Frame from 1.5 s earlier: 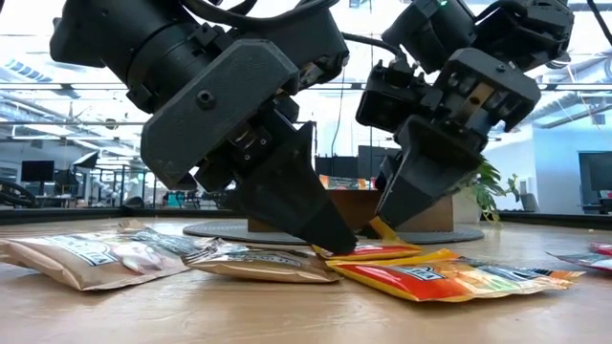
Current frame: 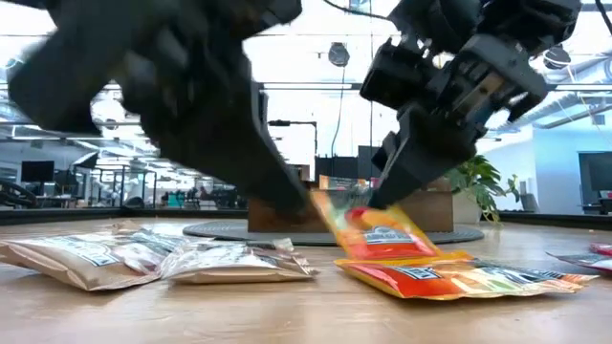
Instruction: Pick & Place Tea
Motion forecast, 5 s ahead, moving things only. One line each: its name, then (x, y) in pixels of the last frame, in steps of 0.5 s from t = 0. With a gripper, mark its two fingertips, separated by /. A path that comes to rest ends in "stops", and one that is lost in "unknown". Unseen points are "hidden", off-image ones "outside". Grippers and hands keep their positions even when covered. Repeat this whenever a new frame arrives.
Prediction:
orange tea packet: (371, 226) (361, 209) (351, 193) (344, 189) (342, 200) stops
left gripper: (295, 213)/(305, 204) (278, 206)/(287, 198) (261, 200)/(268, 192) (251, 196)/(258, 188) (251, 196)/(258, 188) (246, 201)/(253, 194) (241, 205)/(249, 198) (237, 207)/(245, 201) (231, 206)/(239, 199) (203, 198)/(212, 191) (175, 191)/(185, 183)
right gripper: (377, 206)/(370, 201) (370, 192)/(364, 187) (363, 177)/(358, 173) (356, 163)/(351, 159) (348, 149)/(343, 143) (332, 140)/(328, 135) (306, 166)/(302, 160) (284, 181)/(280, 176) (288, 154)/(281, 149) (325, 117)/(303, 108) (361, 80)/(325, 67)

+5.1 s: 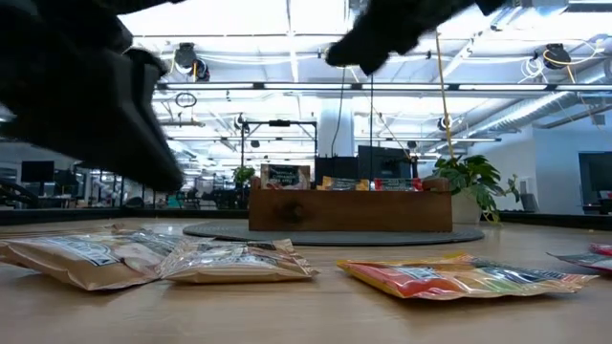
orange tea packet: (459, 278) (459, 278) (459, 278) (459, 278) (459, 278) (459, 278) (454, 267) (459, 277) stops
beige tea packet: (239, 263) (239, 260) (239, 257) (279, 251) (290, 250) (308, 242) (317, 219) (293, 125) (287, 137) (287, 171) (285, 170)
beige tea packet: (94, 259) (99, 258) (104, 257) (153, 253) (168, 251) (172, 250) (140, 250) (130, 249) stops
beige tea packet: (40, 253) (43, 254) (45, 255) (80, 259) (85, 259) (81, 259) (65, 260) (55, 261) stops
left gripper: (169, 189)/(180, 182) (171, 230)/(185, 217) (174, 270)/(190, 253) (227, 269)/(240, 255) (238, 266)/(250, 253) (247, 263)/(259, 252) (217, 260)/(230, 249) (208, 238)/(222, 227) (199, 237)/(214, 226) (192, 242)/(206, 230) (194, 241)/(208, 229)
right gripper: (368, 73)/(330, 59) (344, 143)/(321, 130) (319, 212)/(312, 202) (334, 231)/(321, 222) (347, 232)/(327, 224) (347, 232)/(335, 221) (350, 203)/(341, 196) (318, 118)/(312, 112) (304, 133)/(299, 128) (298, 167)/(294, 163) (298, 168)/(294, 164)

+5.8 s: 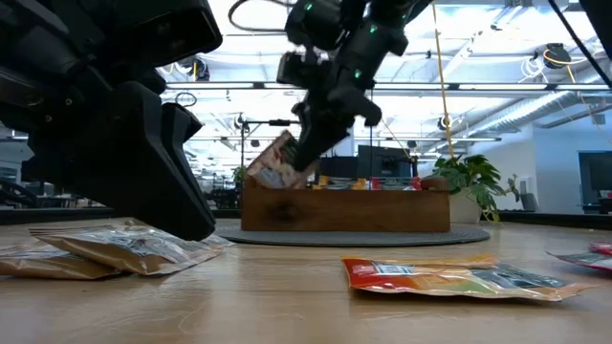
beige tea packet: (283, 168) (285, 175) (290, 158) (290, 137) (272, 110) (276, 97) (259, 85) (251, 75) (256, 69) (260, 74) (263, 83)
left gripper: (198, 239)/(211, 227) (195, 240)/(208, 229) (213, 190)/(223, 179) (233, 66)/(241, 53) (251, 90)/(256, 80) (251, 93)/(256, 83) (244, 98)/(250, 88) (235, 92)/(241, 81) (241, 88)/(247, 77) (246, 91)/(252, 81) (250, 100)/(256, 90)
right gripper: (298, 170)/(294, 165) (298, 179)/(293, 174) (308, 163)/(302, 157) (316, 146)/(307, 137) (301, 125)/(294, 115) (303, 115)/(295, 104) (286, 105)/(286, 84) outside (382, 93)/(333, 48) (374, 98)/(322, 58) (333, 104)/(298, 75)

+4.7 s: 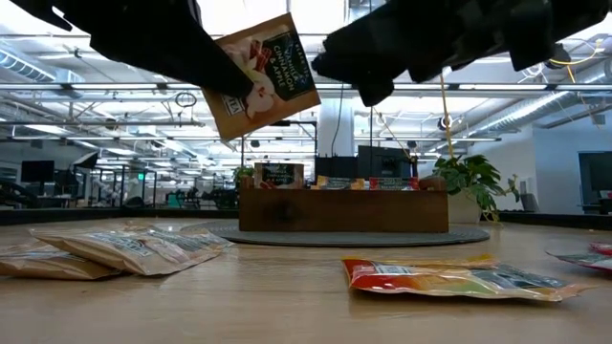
beige tea packet: (259, 76) (266, 88) (269, 99) (284, 118) (290, 142) (277, 170) (284, 183) (285, 189) (283, 192) stops
left gripper: (245, 94)/(251, 84) (254, 104)/(260, 94) (234, 103)/(240, 94) (191, 94)/(196, 85) (135, 82)/(142, 73) (76, 68)/(85, 57) (71, 66)/(80, 55) (77, 66)/(86, 56) (81, 67)/(89, 57) (84, 66)/(93, 56) (86, 60)/(94, 50)
right gripper: (369, 102)/(315, 64) (310, 105)/(287, 82) (288, 111)/(282, 102) (299, 121)/(293, 113) (301, 137)/(296, 131) (287, 168)/(283, 163) (294, 181)/(290, 177) (294, 186)/(289, 182) (287, 178)/(283, 174) (297, 156)/(293, 152) (329, 123)/(324, 118)

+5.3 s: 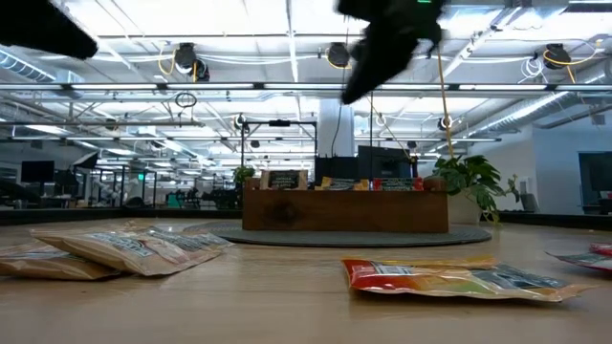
left gripper: (87, 56)/(96, 47) (333, 25)/(338, 17) (368, 75)/(367, 98) (373, 78)/(375, 110) (374, 84)/(375, 114) (371, 94)/(372, 123) (371, 93)/(371, 123) (369, 96)/(369, 127) stops
right gripper: (348, 103)/(343, 97) (477, 109)/(471, 101) (550, 176)/(543, 168) outside outside outside (593, 214)/(586, 205) (534, 207)/(527, 201) outside outside (560, 243)/(551, 234)

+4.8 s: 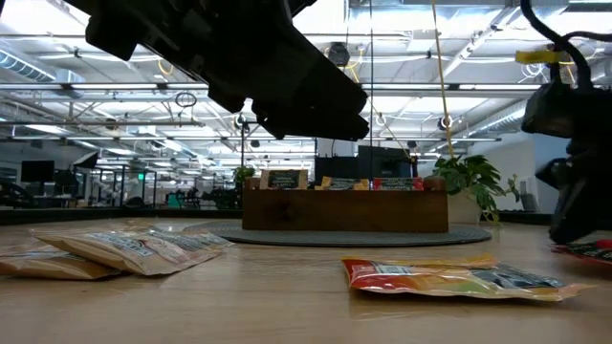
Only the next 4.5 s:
red tea packet: (595, 247) (595, 247) (529, 242) (495, 241) (502, 245) (503, 245) (503, 246) (514, 242) (521, 240) (521, 238)
left gripper: (364, 97)/(366, 131) (370, 97)/(368, 131) (373, 100)/(369, 132) (396, 118)/(388, 144) (442, 162)/(434, 177) (477, 212)/(478, 212) (497, 242)/(504, 234) (486, 246)/(495, 237) (476, 248)/(486, 238) (476, 247)/(486, 238)
right gripper: (560, 243)/(551, 234) outside outside (527, 240)/(517, 232) (535, 232)/(525, 224) (522, 223)/(512, 217) (514, 218)/(505, 212) (515, 221)/(505, 215) (515, 223)/(504, 217) (537, 227)/(527, 220)

